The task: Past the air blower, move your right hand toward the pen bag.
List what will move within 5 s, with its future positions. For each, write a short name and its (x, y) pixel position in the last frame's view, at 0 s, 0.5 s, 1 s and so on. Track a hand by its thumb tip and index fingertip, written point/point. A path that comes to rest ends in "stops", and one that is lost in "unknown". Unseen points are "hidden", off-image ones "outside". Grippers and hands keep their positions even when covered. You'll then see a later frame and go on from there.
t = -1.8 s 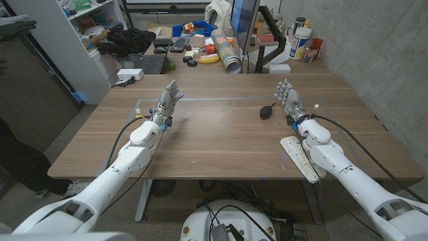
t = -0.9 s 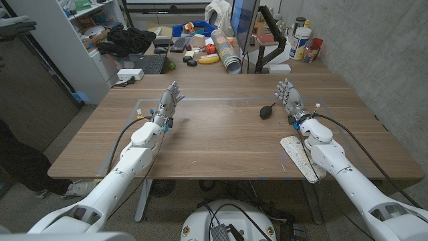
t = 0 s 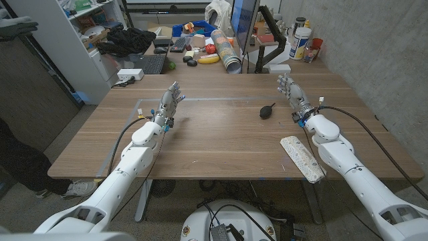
right robot hand: (278, 88)/(280, 76) (279, 83)/(280, 72) (280, 77)/(281, 66) (281, 71)/(280, 62) (281, 67)/(279, 59) (280, 63)/(277, 57) (281, 61)/(278, 57) (283, 61)/(281, 57) (284, 62)/(282, 58) (285, 63)/(283, 59) (286, 67)/(284, 62)

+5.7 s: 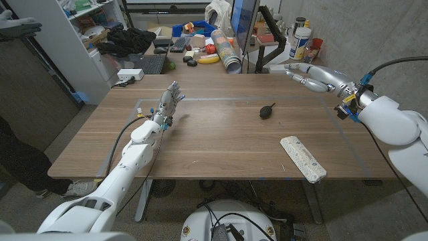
right robot hand: (286, 72)/(284, 66) (284, 78)/(284, 71) (282, 83)/(282, 75) (281, 88)/(282, 79) (281, 93)/(281, 83) (281, 96)/(281, 87) (280, 99)/(280, 90) (278, 102)/(279, 93) (277, 105)/(278, 96) (276, 108)/(277, 98) (275, 110)/(276, 101)

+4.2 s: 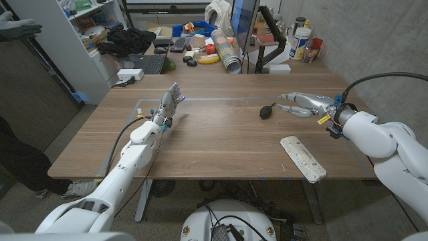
right robot hand: (276, 106)/(278, 96) (276, 109)/(277, 99) (275, 111)/(276, 102) (274, 113)/(275, 104) (274, 115)/(275, 106) (274, 118)/(275, 108) (274, 120)/(275, 110) (275, 122)/(275, 112) (275, 124)/(275, 114) (276, 126)/(276, 117) (277, 128)/(277, 118)

